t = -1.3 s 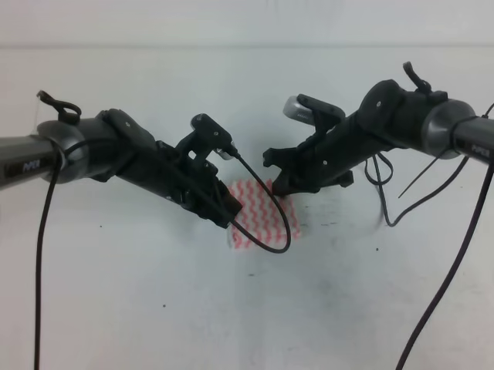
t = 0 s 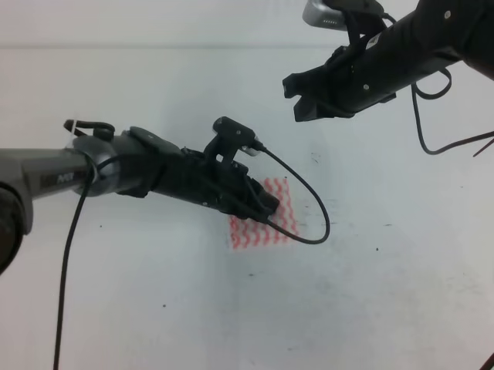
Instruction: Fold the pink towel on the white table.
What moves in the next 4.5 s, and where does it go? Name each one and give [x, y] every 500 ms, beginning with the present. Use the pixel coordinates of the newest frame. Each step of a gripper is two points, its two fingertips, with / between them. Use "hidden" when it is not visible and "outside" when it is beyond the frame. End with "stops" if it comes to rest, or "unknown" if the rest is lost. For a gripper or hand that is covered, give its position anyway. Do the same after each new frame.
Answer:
robot's left gripper: [280, 213]/[280, 213] [287, 216]/[287, 216] [287, 171]/[287, 171] [202, 111]/[202, 111] [51, 180]/[52, 180] outside outside outside outside outside
robot's right gripper: [300, 112]/[300, 112] [300, 114]/[300, 114] [310, 111]/[310, 111] [378, 100]/[378, 100] [467, 154]/[467, 154] outside outside outside outside outside

